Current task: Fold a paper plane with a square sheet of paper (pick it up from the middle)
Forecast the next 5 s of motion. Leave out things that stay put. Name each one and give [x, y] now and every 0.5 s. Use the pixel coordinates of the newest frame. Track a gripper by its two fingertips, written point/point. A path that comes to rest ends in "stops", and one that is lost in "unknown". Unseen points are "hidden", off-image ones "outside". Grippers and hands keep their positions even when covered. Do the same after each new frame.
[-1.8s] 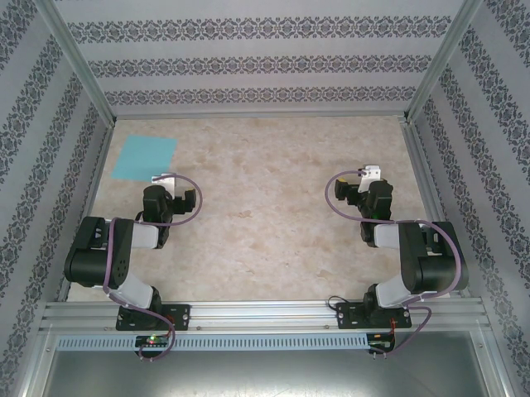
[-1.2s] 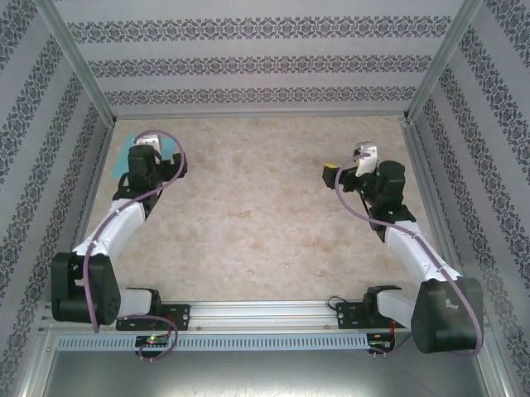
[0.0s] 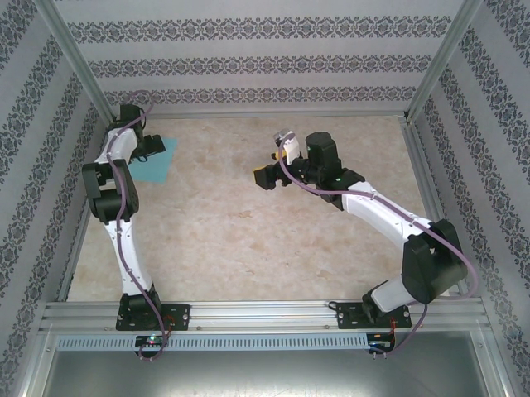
light blue paper sheet: [144, 159] [143, 160] [146, 163] [163, 173] [189, 182] [217, 198] [243, 212] [250, 214] [251, 214] [256, 215] [260, 215]
robot's left gripper: [133, 159]/[157, 151] [137, 167]/[161, 159] [141, 172]/[166, 164] [160, 180]/[186, 175] [182, 189]/[208, 185] [207, 209]/[234, 203] [243, 222]/[271, 217] [234, 208]/[263, 208] [222, 219]/[250, 221] [232, 224]/[260, 222] [220, 208]/[248, 207]
robot's right gripper: [254, 171]/[272, 157] [254, 171]/[274, 158] [255, 171]/[275, 159] [263, 170]/[284, 158] [273, 169]/[295, 158] [287, 174]/[309, 166] [303, 191]/[326, 185] [292, 202]/[313, 196] [274, 215]/[297, 208] [279, 216]/[303, 210] [271, 214]/[298, 210]

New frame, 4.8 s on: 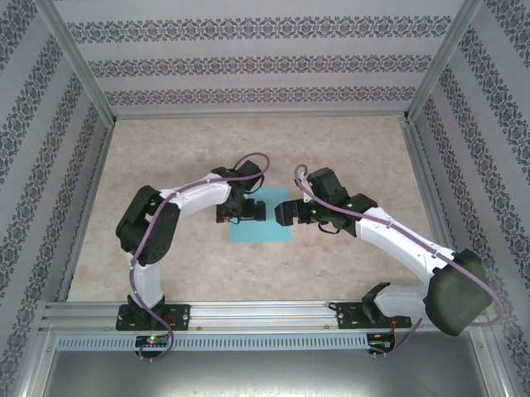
robot's left gripper: [230, 220]/[258, 220] [207, 218]/[234, 216] [197, 227]/[223, 224] [195, 232]/[222, 228] stops
robot's right gripper: [279, 214]/[304, 209] [256, 214]/[284, 211] [248, 212]/[275, 211] [248, 214]/[273, 213] [249, 214]/[271, 214] [249, 214]/[270, 214] [249, 214]/[267, 213] [250, 212]/[265, 212] [249, 209]/[269, 207] [248, 202]/[269, 202] [249, 204]/[269, 204]

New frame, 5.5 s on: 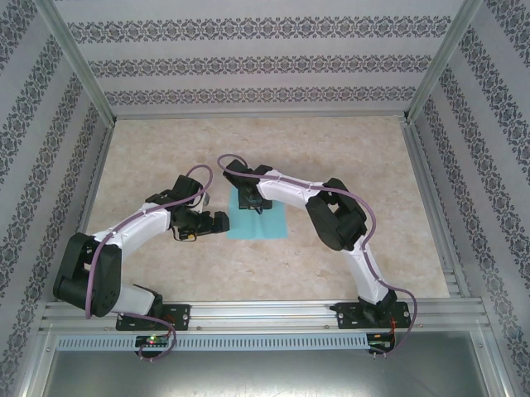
light blue paper sheet: [256, 212] [256, 211] [256, 213] [255, 215] [256, 218] [258, 221] [259, 221] [261, 222] stops
robot's left gripper: [200, 233]/[226, 229] [199, 231]/[225, 227] [195, 216]/[220, 210] [211, 215]/[231, 206] [230, 220]/[247, 214] [242, 223]/[253, 221] [246, 225]/[255, 223] [247, 225]/[256, 224] [249, 226]/[258, 225] [247, 224]/[257, 222] [237, 215]/[247, 213]
robot's right gripper: [249, 203]/[264, 203] [251, 196]/[257, 196] [238, 182]/[244, 183] [256, 202]/[261, 205] [263, 208]/[268, 210] [265, 211]/[271, 214] [264, 211]/[274, 215] [268, 215]/[279, 218] [273, 218]/[281, 219] stops

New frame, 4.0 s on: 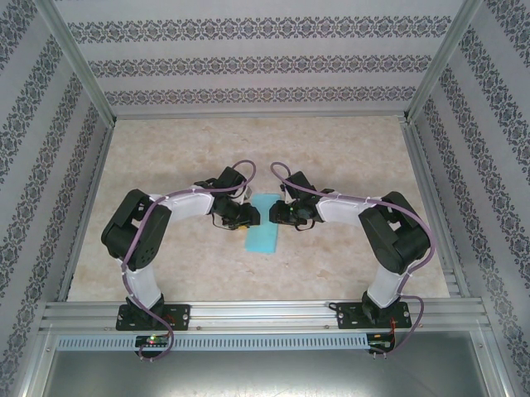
robot's left gripper: [249, 226]/[258, 225] [247, 224]/[257, 222] [237, 215]/[247, 213] [238, 215]/[247, 213] [238, 215]/[247, 213] [238, 215]/[247, 213] [239, 216]/[248, 214] [249, 216]/[257, 214] [254, 218]/[259, 216] stops

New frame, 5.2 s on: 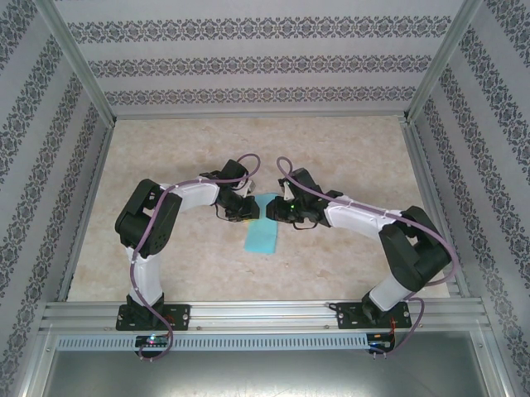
robot's right gripper: [268, 213]/[272, 214] [269, 221]/[271, 222] [275, 224]/[277, 225] [273, 213]/[274, 214] [279, 212]/[281, 212] [277, 201]/[278, 202] [281, 201]/[281, 202] [285, 194]/[286, 194] [274, 209]/[275, 209] [282, 213]/[283, 213] [266, 225]/[267, 225]

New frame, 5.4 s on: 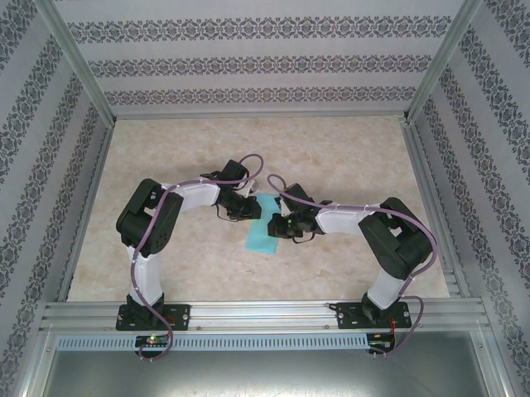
robot's right gripper: [270, 233]/[271, 233] [275, 238]/[276, 238] [264, 241]/[265, 241] [269, 248]/[270, 248] [276, 257]/[277, 257] [270, 224]/[271, 224] [275, 221]/[276, 221] [287, 214]/[288, 215] [275, 206]/[276, 207] [284, 201]/[285, 201] [291, 197]/[294, 199]

